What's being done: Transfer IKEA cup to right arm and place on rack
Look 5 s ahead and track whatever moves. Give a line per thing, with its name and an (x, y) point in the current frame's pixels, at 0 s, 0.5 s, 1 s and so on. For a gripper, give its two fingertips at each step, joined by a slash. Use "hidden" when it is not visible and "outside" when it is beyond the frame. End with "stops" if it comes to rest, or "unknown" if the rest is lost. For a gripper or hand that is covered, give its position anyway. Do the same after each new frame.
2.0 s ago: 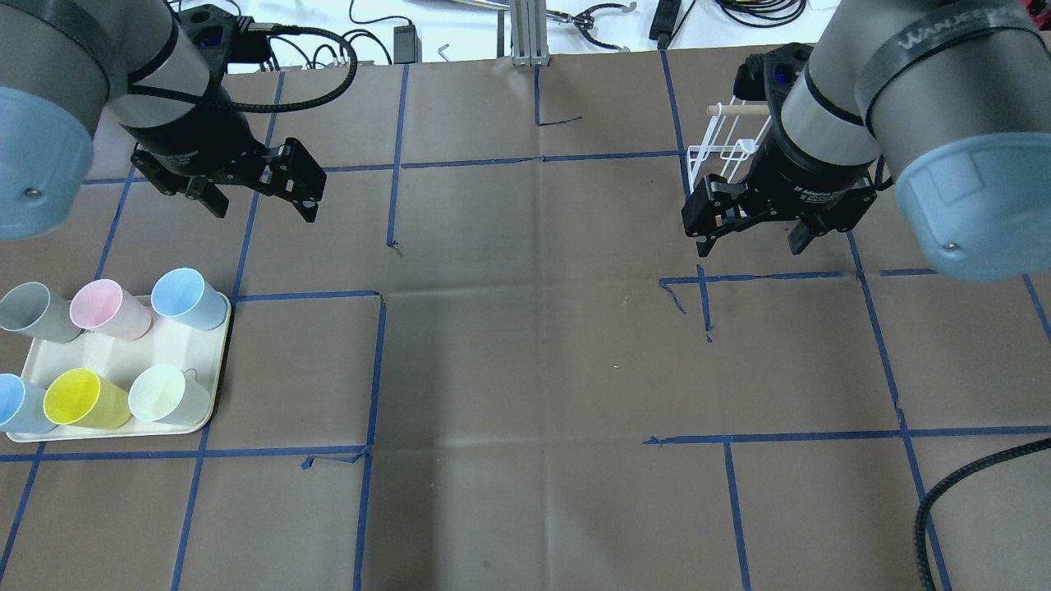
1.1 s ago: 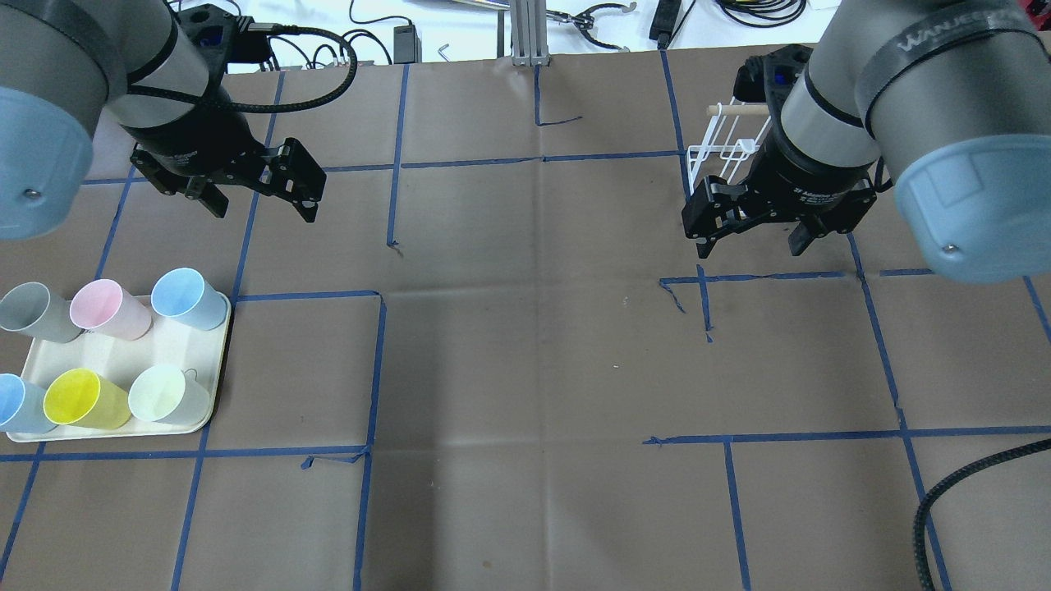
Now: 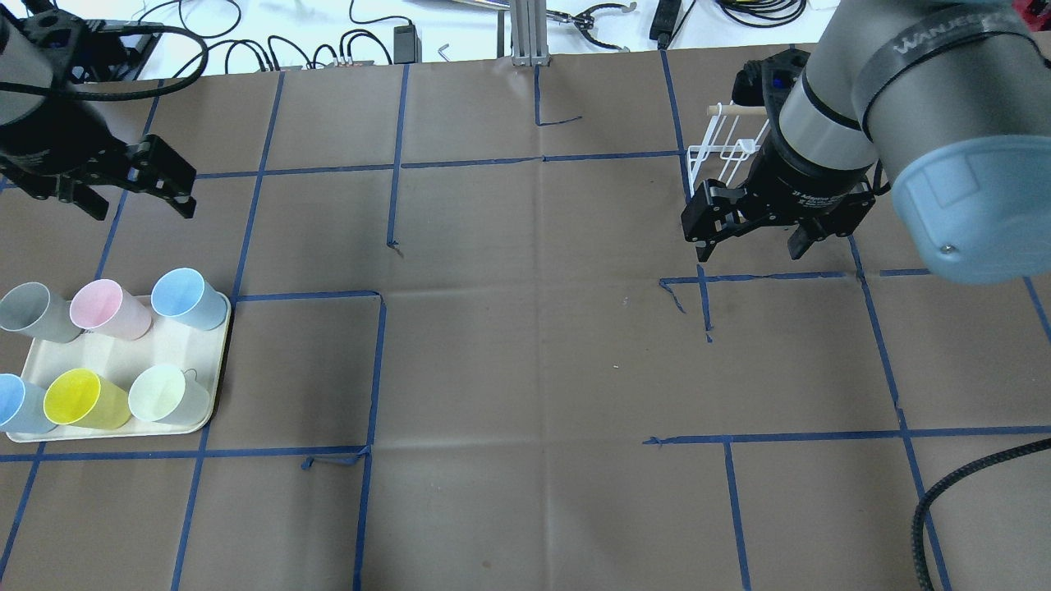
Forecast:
light blue cup: (190, 300) (190, 300) (190, 300) (190, 300) (190, 300) (190, 301) (188, 303) (161, 282) (151, 237) (197, 188) (309, 107)
robot's left gripper: (110, 213)/(191, 211) (60, 232)/(138, 229) (105, 244)/(173, 242) (152, 264)/(213, 263) (176, 288)/(233, 286) (177, 295)/(230, 293) (198, 294)/(207, 293) (177, 275)/(178, 275) (159, 219)/(160, 219) (232, 162)/(234, 162) (322, 79)/(323, 80)
robot's right gripper: (702, 255)/(786, 253) (694, 223)/(776, 221) (643, 171)/(716, 170) (617, 158)/(686, 159) (622, 141)/(680, 173) (613, 143)/(646, 198) (615, 133)/(621, 204) (627, 122)/(621, 196) (628, 132)/(622, 205) (627, 165)/(622, 234) (628, 169)/(624, 239)

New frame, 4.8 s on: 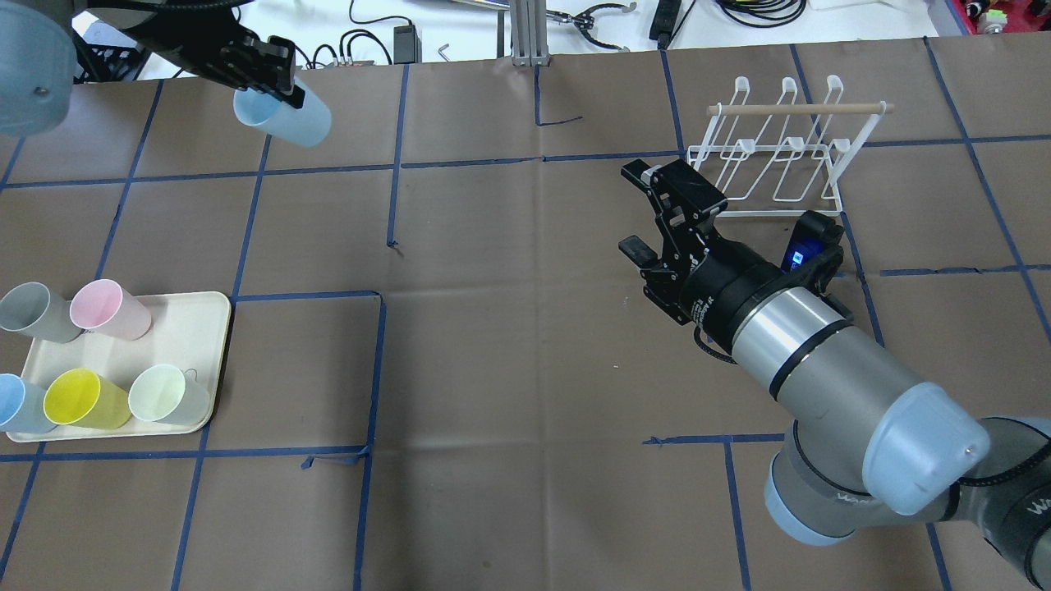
light blue cup: (282, 110) (365, 99) (441, 110) (483, 157) (506, 180) (516, 187) stops
robot's left gripper: (298, 102)/(299, 102) (374, 72)/(375, 73) (448, 135)/(449, 136) (484, 190)/(485, 191) (505, 212)/(506, 214) (514, 218)/(515, 219) stops
robot's right gripper: (628, 167)/(624, 236) (625, 175)/(623, 245) (622, 182)/(620, 254) (618, 184)/(615, 258) (600, 187)/(596, 262) (585, 180)/(584, 257) (564, 169)/(565, 247) (533, 159)/(536, 237) (523, 150)/(527, 226) (521, 145)/(526, 222) (517, 150)/(521, 212)

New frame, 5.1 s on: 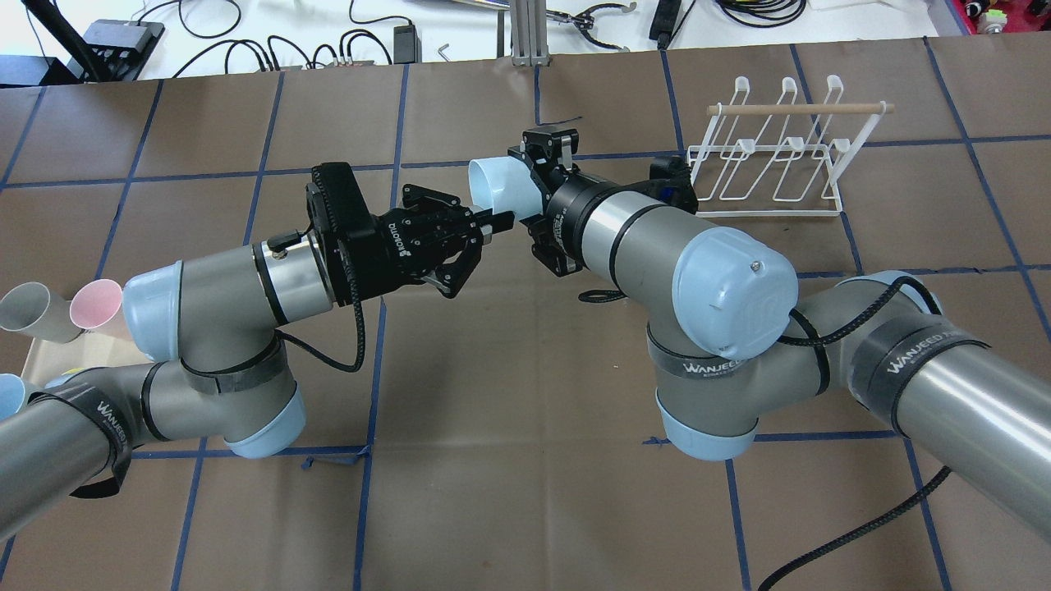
light blue cup: (514, 186) (514, 186) (517, 182) (549, 149) (600, 109) (694, 45) (734, 31) (756, 32) (759, 38) (759, 46) (755, 56)
robot's left gripper: (513, 216)/(514, 217) (510, 207)/(516, 216) (489, 178)/(516, 218) (418, 148)/(457, 196) (349, 121)/(398, 139) (295, 125)/(357, 125) (256, 180)/(333, 174) (230, 206)/(313, 197) (162, 265)/(245, 254) (72, 333)/(153, 328) (82, 361)/(155, 360)
robot's right gripper: (515, 153)/(519, 209) (514, 152)/(518, 208) (515, 150)/(519, 206) (534, 129)/(536, 186) (627, 53)/(636, 108) (692, 5)/(721, 46) outside/(789, 5) outside/(793, 7) (738, 19)/(784, 25) (747, 30)/(791, 37) (741, 37)/(785, 43)

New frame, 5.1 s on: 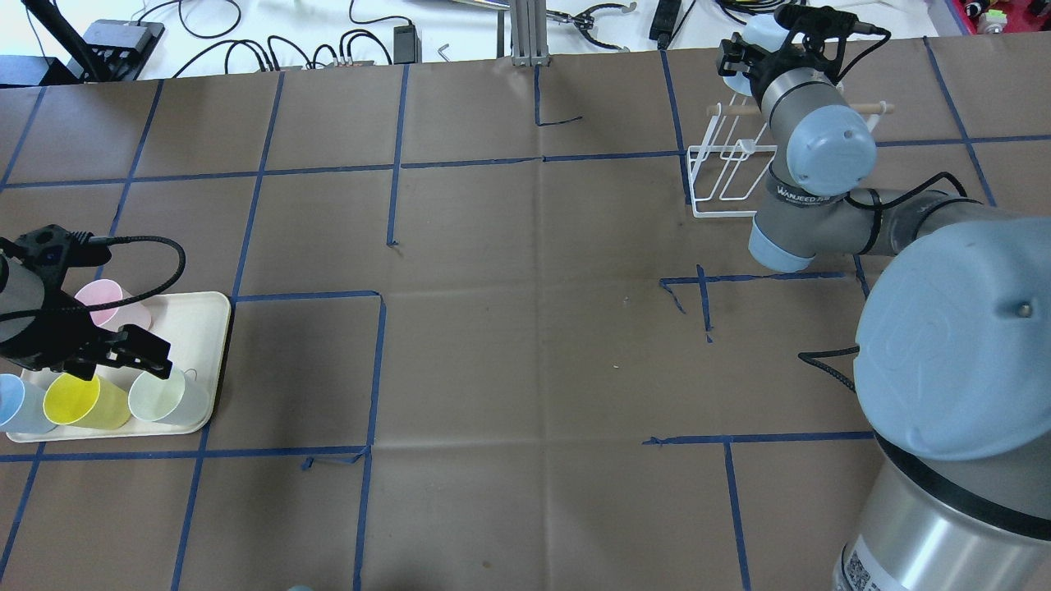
light blue cup: (754, 59) (748, 73) (734, 108) stops
off-white cup: (169, 396) (169, 396) (169, 396) (169, 396) (132, 364) (127, 247) (195, 173) (304, 146) (413, 120) (477, 127) (487, 162)
robot's left gripper: (94, 372)/(165, 370) (143, 404)/(207, 404) (150, 402)/(212, 404) (160, 395)/(195, 396) (151, 361)/(152, 362) (113, 241)/(115, 242) (234, 128)/(235, 128) (374, 68)/(375, 69) (440, 76)/(441, 77) (470, 162)/(471, 164) (480, 192)/(481, 194)
robot's right gripper: (738, 38)/(782, 44) (730, 53)/(773, 58) (722, 59)/(781, 66) (725, 42)/(786, 49) outside outside (656, 3)/(723, 41) (645, 38)/(688, 100) (657, 62)/(677, 133) (641, 81)/(653, 154) (627, 105)/(629, 181)

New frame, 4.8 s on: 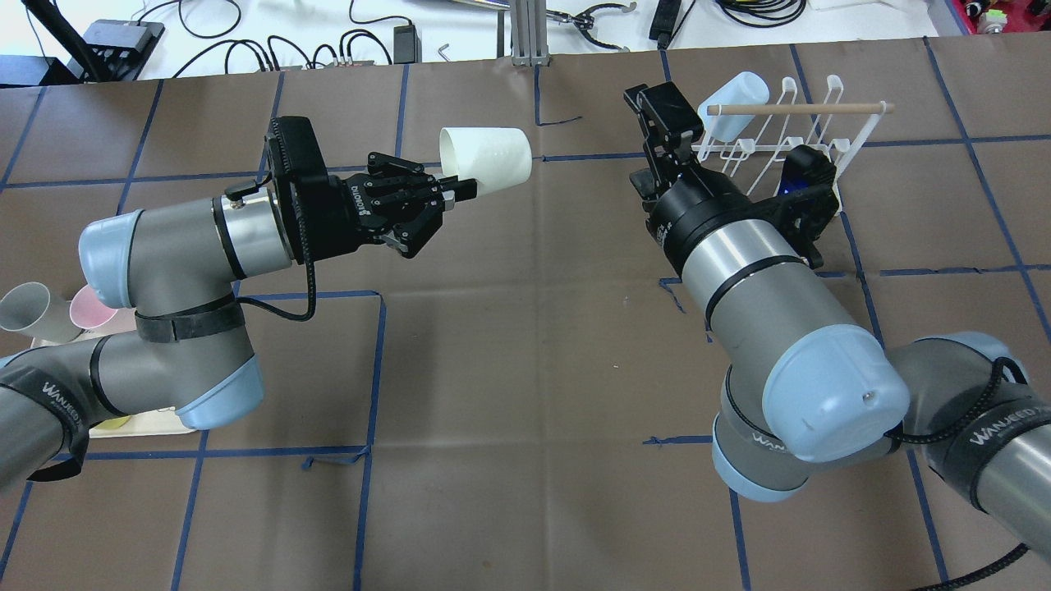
robot's left gripper: (477, 185)/(477, 186) (484, 202)/(484, 203) (485, 203)/(485, 204) (485, 202)/(485, 204) (485, 202)/(485, 204) (485, 202)/(485, 203) (485, 202)/(485, 203) (484, 202)/(485, 203) (484, 200)/(485, 202) (473, 183)/(489, 211) (427, 158)/(459, 208)
robot's right gripper: (634, 92)/(638, 168) (598, 141)/(604, 216) (570, 162)/(579, 238) (550, 160)/(555, 239) (523, 152)/(527, 233) (508, 138)/(512, 219) (503, 134)/(508, 213) (502, 139)/(506, 214) (498, 147)/(503, 204) stops

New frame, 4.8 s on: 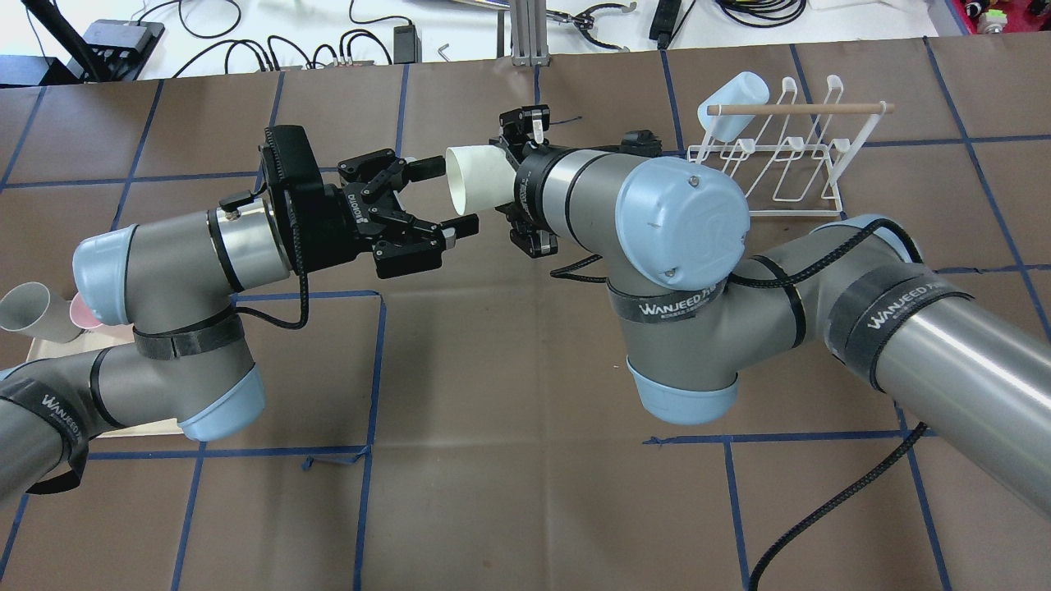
off-white cup: (491, 176) (535, 132) (579, 88) (668, 48) (755, 23) (824, 11) (854, 15) (865, 26) (862, 42) (850, 60) (842, 72)
robot's left gripper: (449, 167)/(478, 218) (354, 132)/(391, 173) (260, 104)/(311, 109) (239, 147)/(301, 139) (226, 191)/(303, 183) (230, 204)/(313, 199) (228, 204)/(311, 199) (226, 209)/(309, 204) stops
robot's right gripper: (497, 145)/(502, 202) (501, 129)/(505, 186) (570, 54)/(580, 110) (664, 10)/(687, 59) outside/(786, 12) outside outside (858, 0)/(906, 6) (852, 20)/(900, 25) (835, 31)/(882, 36) (825, 50)/(870, 55)

